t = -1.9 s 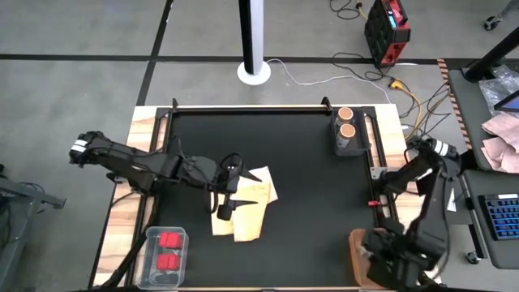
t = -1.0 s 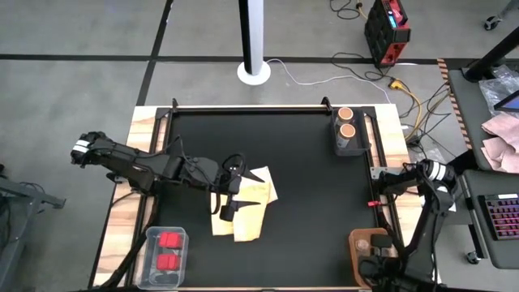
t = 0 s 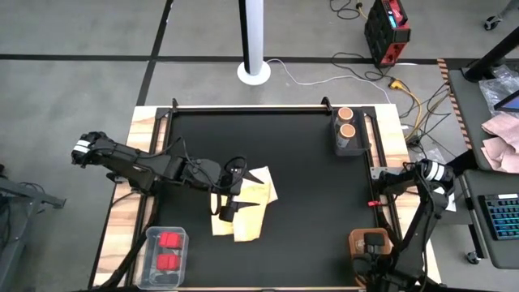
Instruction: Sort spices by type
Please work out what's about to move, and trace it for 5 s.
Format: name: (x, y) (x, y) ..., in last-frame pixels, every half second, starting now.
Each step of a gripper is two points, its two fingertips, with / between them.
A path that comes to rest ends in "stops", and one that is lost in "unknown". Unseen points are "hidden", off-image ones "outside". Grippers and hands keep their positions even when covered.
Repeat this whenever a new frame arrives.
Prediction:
left gripper: (264, 183)/(260, 204) (264, 183)/(260, 204) (255, 187)/(254, 212) (236, 192)/(241, 219) (210, 185)/(217, 208) (193, 173)/(192, 198) (188, 165)/(183, 191) stops
right gripper: (367, 259)/(362, 268) (369, 256)/(361, 270) (353, 242)/(345, 261) (325, 217)/(317, 239) (311, 188)/(307, 211) (303, 174)/(300, 196) (298, 168)/(294, 185) stops

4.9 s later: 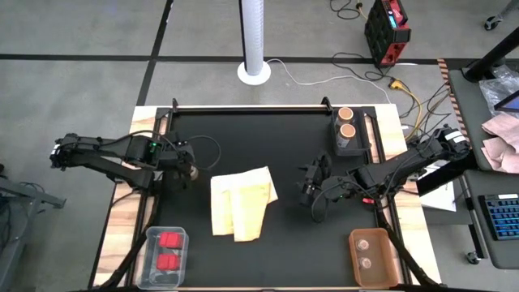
left gripper: (191, 165)/(186, 190) (195, 163)/(189, 188) (198, 162)/(192, 185) (196, 160)/(190, 184) (188, 160)/(183, 184) (183, 162)/(178, 185) (187, 163)/(181, 187) (190, 163)/(185, 186) (194, 163)/(188, 185) (194, 164)/(189, 182) (195, 164)/(190, 179)

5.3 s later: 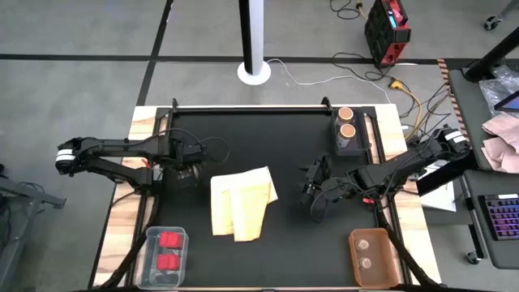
glass spice jar with cork lid: (188, 170) (192, 169) (215, 172) (241, 177) (258, 182) (261, 183) (275, 182) (294, 205) (290, 205) stops
left gripper: (195, 165)/(191, 178) (198, 164)/(193, 177) (218, 166)/(212, 179) (242, 170)/(236, 183) (259, 175)/(254, 188) (264, 177)/(259, 190) (264, 171)/(259, 198) (267, 187)/(264, 211) (276, 189)/(275, 215) (290, 194)/(286, 218) (291, 198)/(288, 216)
right gripper: (296, 168)/(293, 184) (296, 168)/(293, 184) (293, 172)/(288, 189) (279, 181)/(267, 195) (267, 178)/(257, 195) (264, 180)/(259, 192) (273, 178)/(268, 191) (293, 198)/(288, 213) (289, 198)/(285, 213) stops

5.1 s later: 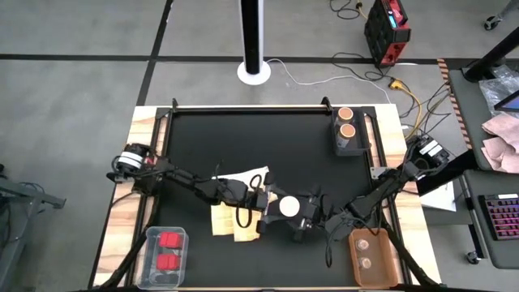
glass spice jar with cork lid: (289, 207) (275, 191) (275, 190) (276, 189) (277, 190) (278, 189) (300, 168) (335, 133) (356, 118) hidden hidden
left gripper: (290, 199)/(288, 216) (276, 184)/(274, 200) (276, 183)/(274, 199) (277, 182)/(275, 198) (277, 182)/(275, 199) (277, 179)/(277, 200) (272, 176)/(274, 199) (264, 173)/(269, 195) stops
right gripper: (289, 195)/(281, 217) (303, 190)/(294, 219) (294, 183)/(283, 211) (284, 176)/(273, 203) (279, 180)/(272, 199) (278, 181)/(273, 196) (300, 161)/(295, 175) (336, 128)/(330, 141) (356, 115)/(350, 128) stops

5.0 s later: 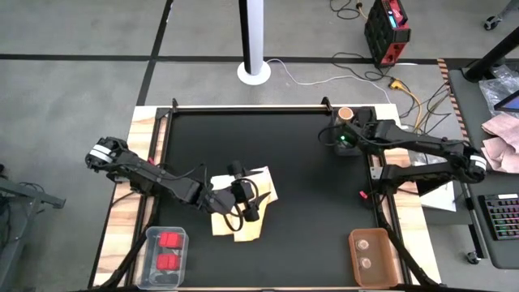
left gripper: (264, 171)/(271, 192) (259, 175)/(266, 196) (252, 178)/(258, 201) (250, 178)/(256, 202) (249, 178)/(255, 202) (248, 178)/(254, 201) (229, 164)/(241, 184) (197, 141)/(214, 162) (191, 136)/(208, 157) stops
right gripper: (356, 119)/(350, 132) (356, 119)/(350, 132) (356, 119)/(350, 133) (356, 119)/(350, 133) (357, 118)/(347, 130) (357, 118)/(344, 127) (358, 119)/(339, 123) (359, 121)/(339, 125) (359, 123)/(339, 128) (358, 125)/(339, 130) (357, 127)/(339, 133)

